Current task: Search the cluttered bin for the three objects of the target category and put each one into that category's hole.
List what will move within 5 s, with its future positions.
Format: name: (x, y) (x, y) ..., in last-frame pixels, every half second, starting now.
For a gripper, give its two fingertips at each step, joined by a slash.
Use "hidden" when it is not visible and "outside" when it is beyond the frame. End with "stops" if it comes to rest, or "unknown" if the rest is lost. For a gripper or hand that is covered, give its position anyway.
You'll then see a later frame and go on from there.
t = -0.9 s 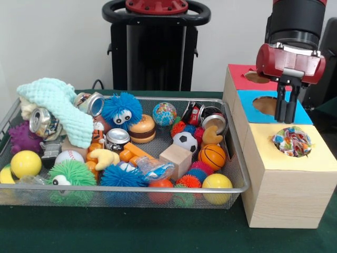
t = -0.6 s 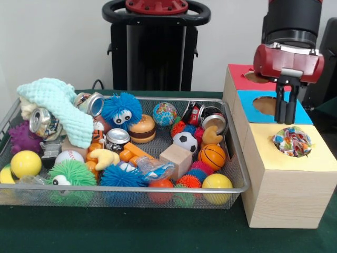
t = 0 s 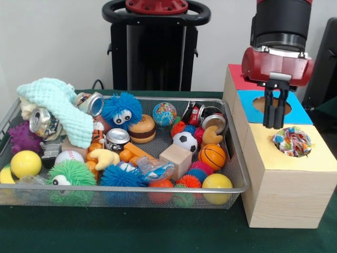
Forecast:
crumpled multicolored paper wrapper: (292, 142) (292, 142) (292, 143) (292, 143) (292, 143) (292, 144) (293, 147) (293, 151) (293, 152) stops
gripper: (270, 126)/(270, 126) (283, 127)/(283, 127) (293, 132)/(293, 132) (293, 138)/(293, 138) (291, 145)/(291, 145) (290, 152)/(290, 152) (295, 160)/(295, 160) (295, 166)/(295, 166) (293, 169)/(293, 169) (293, 171)/(293, 171) (294, 173)/(294, 173)

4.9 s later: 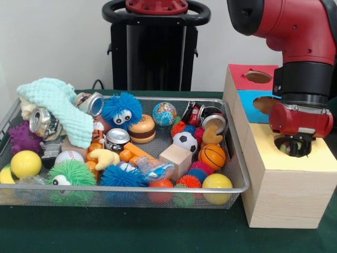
gripper: (294, 172)/(294, 172) (294, 174)/(294, 174) (285, 179)/(285, 179) (287, 177)/(287, 177) (290, 171)/(290, 171) (292, 159)/(292, 159) (298, 151)/(298, 151) (301, 144)/(301, 144) (304, 136)/(304, 136) (317, 129)/(317, 129) (317, 122)/(317, 122)

